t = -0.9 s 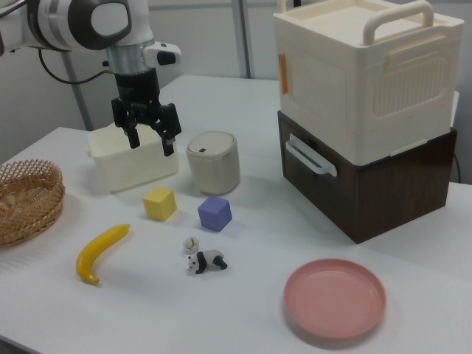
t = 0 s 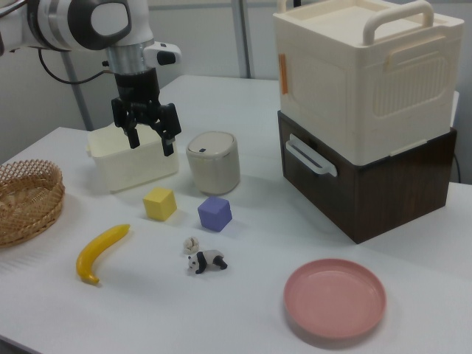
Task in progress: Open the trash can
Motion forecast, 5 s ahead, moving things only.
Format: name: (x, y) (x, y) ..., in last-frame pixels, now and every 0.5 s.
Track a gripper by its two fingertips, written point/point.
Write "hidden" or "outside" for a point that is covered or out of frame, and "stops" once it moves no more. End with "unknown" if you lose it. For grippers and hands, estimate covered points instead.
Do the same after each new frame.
black robot gripper: (136, 147)/(168, 154) (133, 146)/(166, 153) (130, 142)/(162, 148) (128, 137)/(159, 142) (136, 138)/(151, 141) (150, 138)/(153, 139) (165, 133)/(168, 134) (180, 129)/(183, 129) (192, 139)/(195, 139) (201, 149)/(204, 149) (198, 135)/(201, 136)

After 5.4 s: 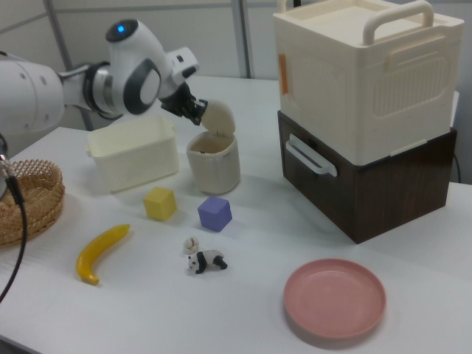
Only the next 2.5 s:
black robot gripper: (195, 124)/(198, 125) (175, 126)/(179, 127) (155, 129)/(159, 130) (145, 133)/(161, 135) (136, 137)/(163, 140) (129, 139)/(164, 143)

